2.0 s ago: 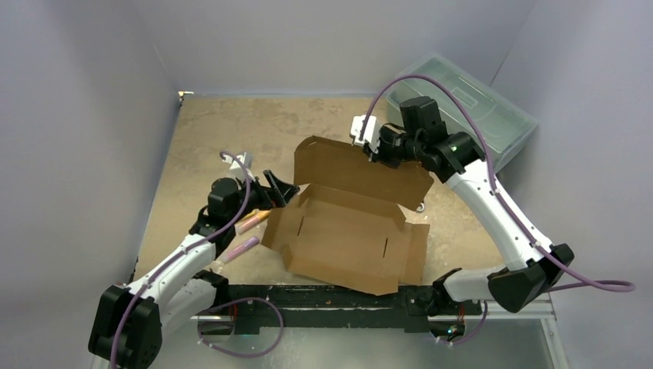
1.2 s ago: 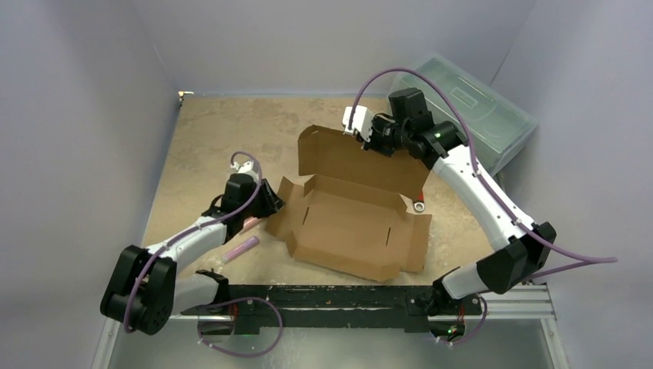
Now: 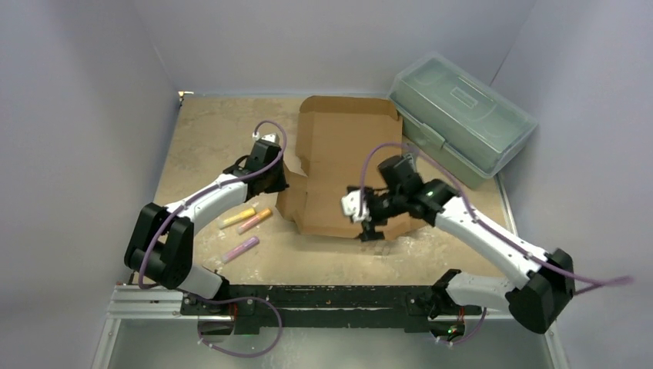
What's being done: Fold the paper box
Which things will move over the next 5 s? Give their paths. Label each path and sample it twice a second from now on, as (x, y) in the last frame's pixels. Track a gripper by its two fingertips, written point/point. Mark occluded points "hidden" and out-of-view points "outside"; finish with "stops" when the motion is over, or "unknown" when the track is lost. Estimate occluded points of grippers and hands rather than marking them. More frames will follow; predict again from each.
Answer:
robot's left gripper: (285, 185)/(286, 185) (285, 185)/(286, 185) (285, 186)/(286, 186) (286, 180)/(290, 179) (264, 175)/(287, 171) (257, 220)/(279, 209) (270, 219)/(289, 209) (280, 215)/(297, 208) (275, 211)/(296, 205) (274, 214)/(284, 212) (279, 209)/(281, 208)
robot's right gripper: (354, 237)/(346, 207) (340, 241)/(335, 216) (337, 236)/(336, 224) (335, 221)/(335, 220) (335, 224)/(335, 224) (334, 226)/(335, 225) stops

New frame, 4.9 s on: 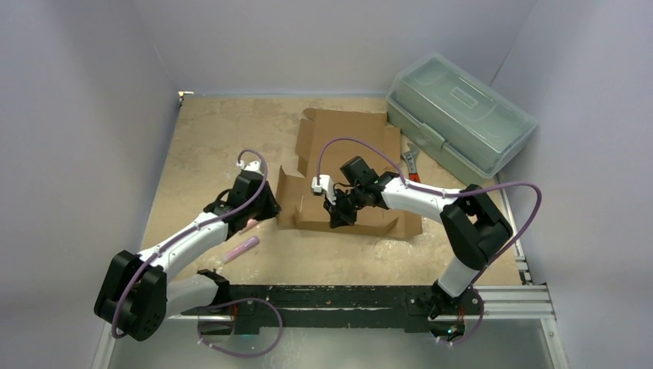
robot's left gripper: (279, 209)/(280, 208) (286, 204)/(287, 204) (293, 203)/(299, 202) (294, 206)/(302, 204) (292, 211)/(304, 208) (289, 221)/(302, 218) (291, 219)/(303, 216) (287, 218)/(299, 216) (288, 216)/(299, 214) (292, 214)/(300, 213) (293, 212)/(298, 212)

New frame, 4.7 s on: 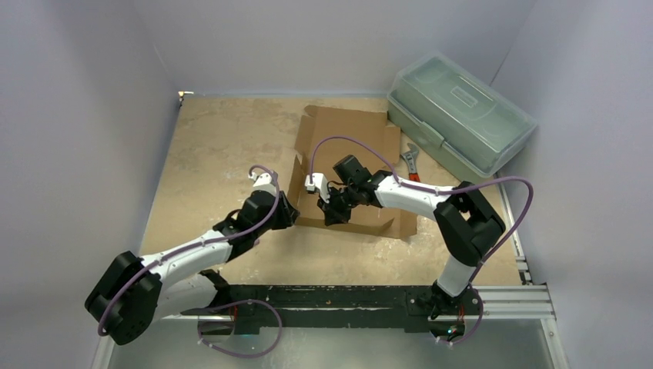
brown cardboard box: (351, 172) (351, 172) (350, 172) (343, 171) (327, 173) (315, 172) (319, 160) (320, 153) (317, 145) (318, 142) (323, 146)
robot's left gripper: (293, 213)/(298, 212) (294, 212)/(297, 212) (292, 210)/(293, 210) (280, 181)/(281, 182) (264, 158)/(265, 158) (252, 141)/(252, 142) (263, 136)/(264, 137) (260, 127)/(261, 129) (250, 121)/(250, 122) (244, 124)/(245, 125) (239, 127)/(240, 128)
robot's right gripper: (325, 224)/(325, 223) (325, 224)/(325, 223) (325, 233)/(327, 217) (354, 179)/(361, 146) (364, 146)/(376, 117) (380, 130)/(390, 94) (392, 114)/(396, 74) (404, 112)/(405, 74) (409, 114)/(418, 80) (401, 103)/(409, 75) (399, 113)/(398, 97)

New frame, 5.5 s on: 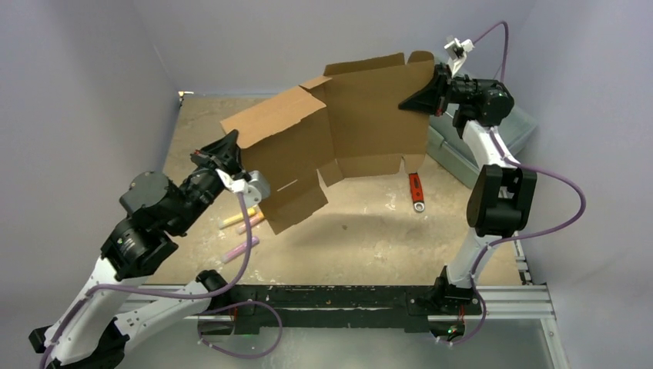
brown cardboard box: (334, 136) (346, 133) (357, 136) (368, 139) (380, 148) (378, 136) (377, 140) (371, 172) (367, 194) stops
robot's left gripper: (242, 131)/(243, 132) (258, 134)/(259, 135) (252, 151)/(253, 152) (253, 153)/(254, 154) (270, 163)/(271, 163) (267, 157)/(268, 157) (286, 164)/(287, 165) (289, 186)/(290, 186) (297, 199)/(297, 199) (294, 202)/(300, 203) (276, 166)/(302, 173)
robot's right gripper: (400, 104)/(400, 104) (401, 102)/(401, 101) (407, 97)/(407, 97) (407, 112)/(407, 111) (416, 119)/(415, 118) (418, 129)/(418, 128) (402, 82)/(403, 81) (392, 115)/(393, 114) (372, 137)/(373, 136) stops

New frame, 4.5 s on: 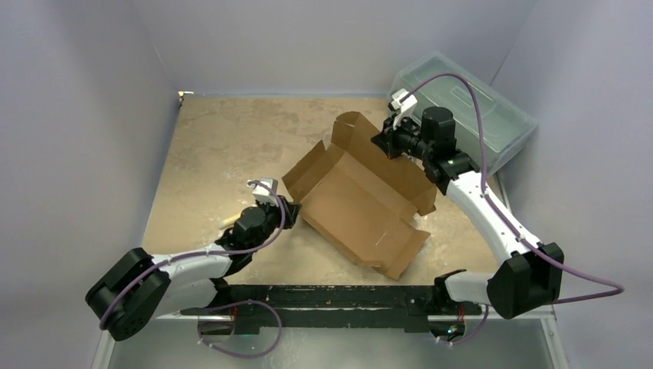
brown cardboard box: (363, 196) (362, 196) (361, 196) (361, 197) (359, 200) (358, 204) (356, 203) (351, 207) stops
robot's left gripper: (293, 202)/(300, 204) (276, 162)/(302, 170) (295, 140)/(318, 154) (305, 155)/(309, 157) (300, 170)/(301, 170) (299, 168)/(299, 168) (296, 168)/(303, 170) (288, 136)/(308, 141) (297, 149)/(313, 155) (309, 160)/(312, 161) (311, 163)/(311, 164)
robot's right gripper: (373, 137)/(373, 137) (372, 138)/(373, 137) (371, 139)/(371, 138) (370, 139)/(371, 139) (376, 138)/(376, 138) (370, 144)/(370, 144) (369, 146)/(369, 146) (365, 150)/(365, 149) (362, 153)/(362, 153) (362, 152)/(362, 151) (366, 143)/(366, 143)

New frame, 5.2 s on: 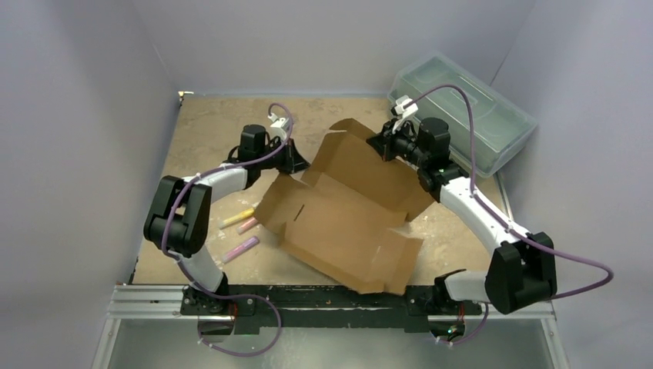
brown cardboard box: (350, 209) (333, 214) (336, 208) (340, 202) (350, 203) (362, 205) (368, 202) (369, 202) (373, 206) (375, 211) (374, 213)
robot's left gripper: (310, 166)/(310, 166) (306, 165)/(307, 165) (303, 161)/(304, 162) (295, 155)/(306, 157) (255, 187)/(279, 183) (260, 186)/(285, 183) (275, 188)/(295, 188) (288, 185)/(293, 185) (298, 195)/(299, 195) (301, 201)/(302, 201) (300, 202)/(301, 203)
robot's right gripper: (369, 138)/(369, 138) (373, 145)/(373, 144) (373, 145)/(374, 145) (372, 134)/(372, 134) (375, 137)/(375, 137) (375, 134)/(376, 133) (379, 129)/(380, 129) (379, 132)/(379, 131) (375, 138)/(375, 137) (374, 152)/(375, 151) (372, 154)/(372, 154)

